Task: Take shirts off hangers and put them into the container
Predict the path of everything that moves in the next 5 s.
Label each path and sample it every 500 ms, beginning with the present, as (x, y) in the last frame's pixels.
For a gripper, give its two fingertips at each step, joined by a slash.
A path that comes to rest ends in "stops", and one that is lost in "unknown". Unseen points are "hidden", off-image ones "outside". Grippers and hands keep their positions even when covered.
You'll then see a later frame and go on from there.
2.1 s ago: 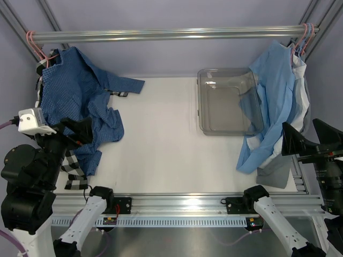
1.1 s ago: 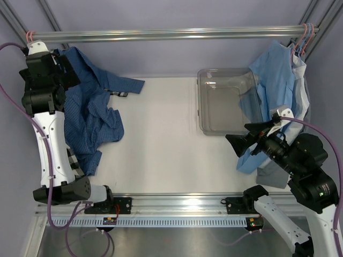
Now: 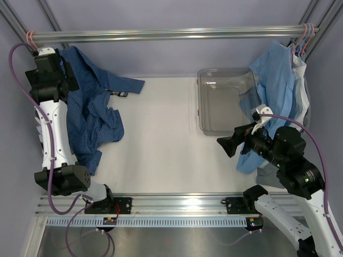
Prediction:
dark blue checked shirt: (84, 104) (84, 104) (84, 104) (87, 104) (92, 105) (93, 105) (96, 110) (114, 122) (138, 122) (140, 132) (140, 134)
pink wire hanger: (51, 70) (51, 70) (51, 70) (55, 68) (60, 66) (62, 66) (67, 72) (110, 94) (149, 94) (156, 103) (157, 105)
robot's left gripper: (44, 93)/(67, 86) (34, 88)/(59, 80) (39, 92)/(63, 86) (58, 89)/(78, 85) (74, 85)/(79, 84) (68, 83)/(69, 83) (74, 87)/(75, 87) (111, 122)/(112, 122) (137, 115)/(137, 116) (144, 122)/(144, 122) (147, 123)/(147, 124)
robot's right gripper: (218, 138)/(234, 128) (215, 139)/(231, 128) (215, 139)/(231, 128) (215, 139)/(232, 129) (215, 139)/(232, 128) (215, 136)/(233, 125) (216, 134)/(234, 124) (208, 124)/(225, 115) (171, 99)/(188, 86) (149, 95)/(166, 83) (147, 93)/(157, 87)

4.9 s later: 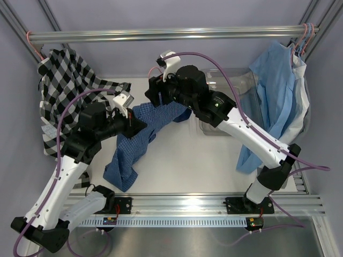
dark blue checked shirt: (140, 133) (141, 137) (142, 143) (144, 141) (146, 139) (149, 137) (152, 135) (159, 132) (166, 133) (166, 138) (166, 137)
pink wire hanger: (157, 104) (159, 111) (163, 122) (166, 119) (172, 114) (175, 109) (175, 106) (174, 100) (169, 101) (161, 109) (149, 108)
robot's left gripper: (146, 124)/(147, 124) (144, 123)/(154, 129) (147, 115)/(159, 124) (161, 121)/(162, 122) (156, 118)/(156, 118) (137, 129)/(137, 129) (137, 135)/(137, 135) (134, 127)/(135, 127) (130, 130)/(140, 132) (119, 117)/(135, 122) (134, 131)/(140, 133)
robot's right gripper: (146, 93)/(159, 85) (156, 96)/(156, 96) (162, 110)/(162, 110) (165, 107)/(165, 107) (173, 100)/(173, 100) (174, 92)/(174, 92) (173, 94)/(173, 94) (175, 81)/(175, 81) (171, 84)/(171, 84) (157, 96)/(157, 96) (152, 99)/(152, 99)

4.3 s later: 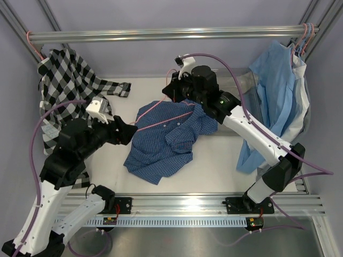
dark blue checked shirt: (166, 138) (166, 138) (166, 137) (166, 137) (166, 137) (166, 137) (166, 136) (166, 136) (166, 136) (166, 135) (173, 130)
pink wire hanger: (167, 109) (154, 109) (142, 108) (130, 108) (107, 90) (85, 72) (81, 65) (81, 67) (81, 68) (82, 70) (83, 70)
robot's left gripper: (122, 123)/(137, 126) (130, 124)/(141, 128) (137, 134)/(137, 134) (122, 131)/(122, 131) (88, 98)/(88, 98) (79, 89)/(79, 89) (82, 86)/(83, 86) (72, 97)/(93, 92) (82, 103)/(105, 100) (115, 113)/(135, 115) (122, 130)/(140, 132)
robot's right gripper: (164, 90)/(164, 90) (153, 100)/(153, 100) (151, 98)/(151, 98) (155, 107)/(171, 95) (176, 120)/(192, 107) (181, 125)/(197, 112) (184, 132)/(199, 119) (176, 135)/(191, 124) (164, 133)/(179, 124) (166, 142)/(178, 136) (176, 137)/(176, 137)

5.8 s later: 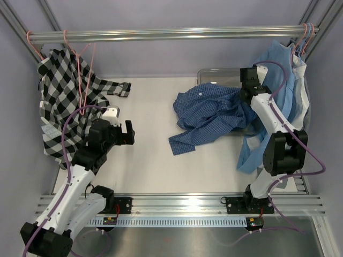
dark blue checked shirt: (211, 114) (211, 116) (211, 116) (211, 114) (212, 112) (213, 111) (215, 110) (216, 110) stops
robot's right gripper: (244, 96)/(251, 99) (185, 109)/(202, 101) (173, 146)/(183, 135) (181, 139)/(181, 139) (231, 90)/(231, 90) (237, 103)/(251, 104) (188, 100)/(204, 90) (182, 116)/(193, 104) (183, 117)/(191, 108) (187, 115)/(187, 115) (193, 92)/(193, 92)

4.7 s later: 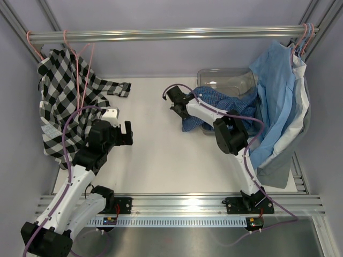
robot's right gripper: (188, 114)/(188, 114) (222, 80)/(222, 80) (252, 115)/(254, 116) (224, 87)/(241, 86) (189, 99)/(204, 88) (195, 100)/(197, 99) (236, 88)/(236, 88) (246, 109)/(254, 111) (205, 86)/(220, 81) (185, 104)/(195, 97) (184, 108)/(193, 100)

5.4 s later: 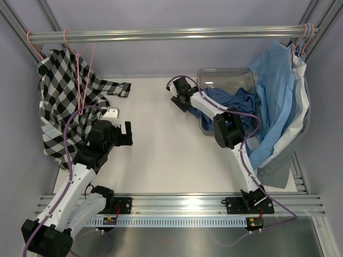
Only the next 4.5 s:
robot's right gripper: (186, 109)/(192, 102) (189, 105)/(189, 105) (197, 81)/(197, 81) (245, 102)/(245, 102) (232, 124)/(232, 124) (228, 106)/(232, 107) (221, 114)/(237, 119) (227, 114)/(227, 114) (228, 84)/(228, 84) (225, 97)/(235, 100)

